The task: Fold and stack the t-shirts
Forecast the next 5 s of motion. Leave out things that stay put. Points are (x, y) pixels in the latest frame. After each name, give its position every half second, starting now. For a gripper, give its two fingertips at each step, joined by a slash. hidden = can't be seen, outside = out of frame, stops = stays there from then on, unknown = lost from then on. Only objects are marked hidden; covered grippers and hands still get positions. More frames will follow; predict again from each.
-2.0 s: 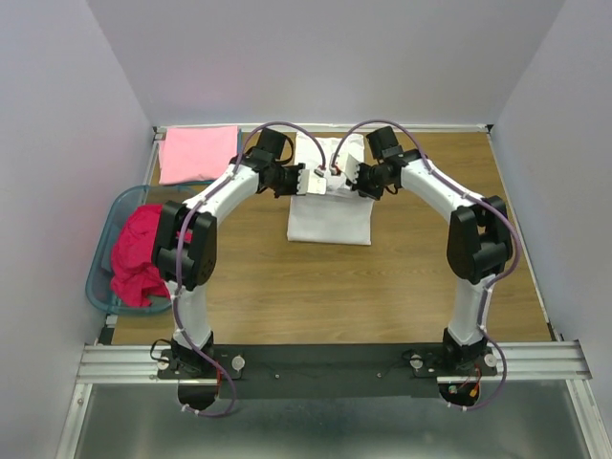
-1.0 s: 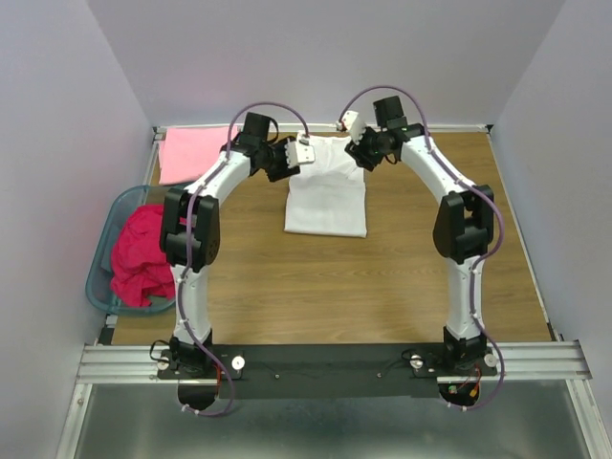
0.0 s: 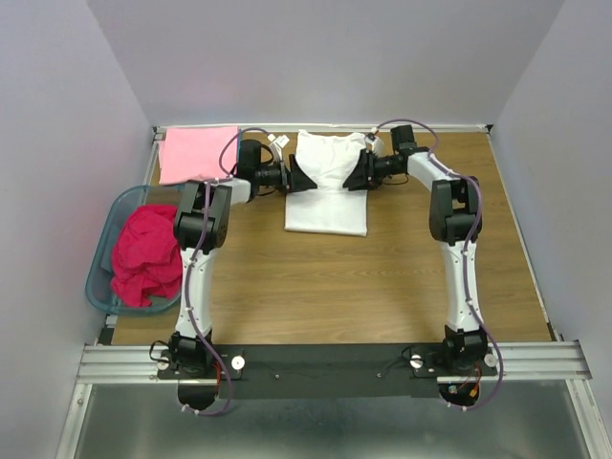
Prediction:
white t-shirt: (328, 184) (330, 184) (331, 183) (332, 183) (333, 183) (333, 183) (333, 183) (333, 181) (333, 191) (333, 234) (329, 275)
robot's left gripper: (306, 186)/(315, 184) (310, 197)/(319, 199) (308, 232)/(317, 231) (299, 234)/(307, 235) (300, 206)/(304, 217) (302, 219)/(301, 235) (300, 224)/(299, 229) (300, 226)/(300, 226) (303, 212)/(303, 212) (303, 270)/(303, 270) (296, 256)/(296, 256)
robot's right gripper: (343, 187)/(348, 190) (347, 186)/(353, 190) (335, 233)/(340, 238) (347, 227)/(352, 231) (359, 224)/(362, 220) (361, 233)/(364, 227) (363, 236)/(366, 227) (365, 231)/(365, 231) (368, 218)/(368, 218) (382, 262)/(382, 262) (371, 266)/(371, 266)

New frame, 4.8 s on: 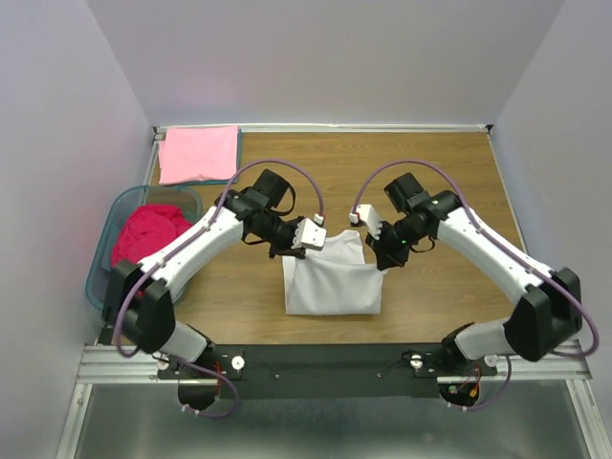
white t-shirt: (332, 275) (325, 274) (317, 273) (317, 273) (317, 273) (316, 273) (313, 272) (312, 269) (314, 273) (319, 293) (320, 299)
robot's left gripper: (305, 257)/(305, 257) (289, 260)/(289, 260) (292, 234)/(288, 255) (317, 244)/(314, 263) (321, 256)/(318, 270) (316, 269)/(316, 269) (315, 248)/(315, 248) (311, 248)/(311, 248) (315, 269)/(315, 269) (323, 294)/(323, 294) (321, 294)/(321, 294)
robot's right gripper: (378, 267)/(378, 267) (358, 265)/(358, 265) (348, 258)/(352, 252) (330, 224)/(332, 223) (318, 231)/(319, 232) (316, 254)/(317, 254) (317, 260)/(318, 260) (318, 256)/(319, 256) (316, 225)/(319, 224) (324, 243)/(326, 242) (331, 269)/(332, 268)

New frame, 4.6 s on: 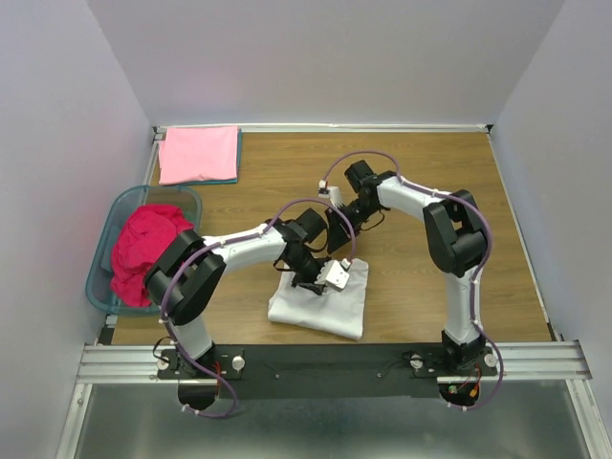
white t-shirt: (320, 297) (320, 299) (320, 301) (319, 299) (318, 294) (319, 289) (319, 290) (322, 287) stops
robot's left gripper: (322, 295)/(322, 295) (321, 294)/(321, 294) (321, 294)/(321, 294) (324, 284)/(324, 284) (322, 261)/(322, 261) (324, 253)/(324, 253) (324, 251)/(322, 257) (321, 253)/(320, 261) (308, 285)/(307, 290) (308, 283)/(306, 291) (292, 228)/(294, 239)
robot's right gripper: (328, 252)/(329, 252) (330, 268)/(331, 268) (324, 271)/(324, 271) (323, 278)/(323, 278) (323, 278)/(323, 278) (323, 278)/(323, 278) (324, 278)/(324, 278) (327, 278)/(327, 278) (329, 268)/(329, 268) (332, 238)/(336, 236) (359, 234)/(365, 231)

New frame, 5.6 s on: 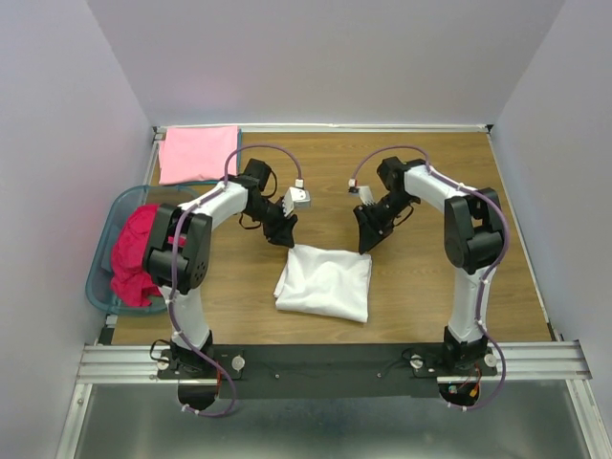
white t-shirt: (324, 283) (324, 283) (324, 270) (324, 261) (324, 256) (324, 254) (323, 236) (322, 229) stops
robot's left gripper: (293, 236)/(294, 246) (294, 244)/(294, 244) (290, 234)/(290, 234) (290, 225)/(290, 225) (281, 192)/(292, 209) (314, 264)/(321, 272) (302, 252)/(309, 253) (312, 239)/(318, 244) (303, 258)/(310, 256) (307, 214)/(313, 220) (302, 200)/(309, 199)
robot's right gripper: (359, 252)/(365, 250) (363, 255)/(363, 255) (366, 247)/(366, 247) (362, 227)/(363, 227) (349, 203)/(366, 198) (331, 261)/(342, 270) (334, 249)/(346, 259) (325, 230)/(335, 237) (325, 249)/(334, 260) (327, 211)/(332, 218) (346, 201)/(355, 209)

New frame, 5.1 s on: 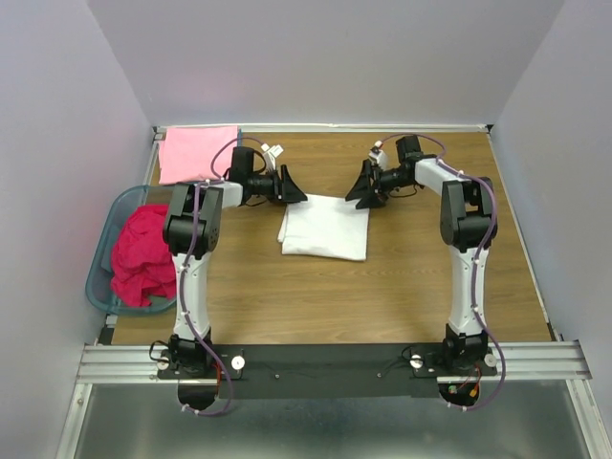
white t-shirt: (324, 227) (326, 223) (329, 221) (329, 221) (329, 221) (330, 219) (331, 216) (329, 216) (328, 216) (322, 209) (297, 182)
robot's left gripper: (299, 199)/(306, 197) (272, 153)/(289, 160) (217, 135)/(244, 140) (220, 162)/(245, 165) (223, 177)/(248, 177) (250, 191)/(271, 188) (278, 203)/(296, 194) (295, 219)/(307, 208) (301, 206)/(309, 198) (302, 203)/(302, 203) (288, 150)/(288, 150)
robot's right gripper: (346, 200)/(355, 207) (349, 183)/(359, 187) (285, 224)/(293, 216) (291, 250)/(297, 243) (295, 244)/(295, 244) (298, 238)/(298, 238) (299, 224)/(299, 224) (298, 223)/(298, 223) (295, 222)/(295, 222) (296, 221)/(296, 221) (294, 223)/(315, 207)

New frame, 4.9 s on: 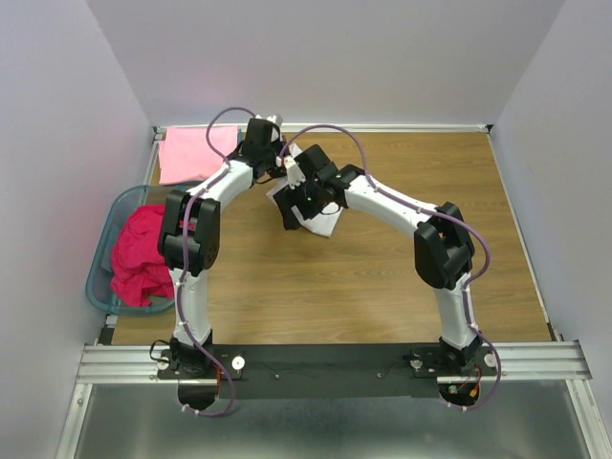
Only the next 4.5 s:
white t-shirt: (306, 191) (271, 158) (249, 138) (242, 135) (228, 132) (218, 138) (212, 144) (210, 146) (203, 150) (199, 150)
robot's left gripper: (297, 169)/(297, 169) (265, 127)/(265, 127) (244, 113)/(244, 113) (235, 104)/(235, 104) (224, 102)/(224, 102) (203, 106)/(203, 106) (187, 118)/(187, 118) (181, 120)/(181, 120) (152, 98)/(179, 109) (212, 78)/(244, 95)
robot's right gripper: (286, 227)/(305, 212) (318, 211)/(341, 197) (320, 215)/(342, 200) (320, 215)/(342, 200) (320, 215)/(342, 200) (320, 215)/(342, 201) (320, 217)/(342, 203) (320, 219)/(342, 206) (321, 218)/(343, 205) (375, 179)/(402, 173)

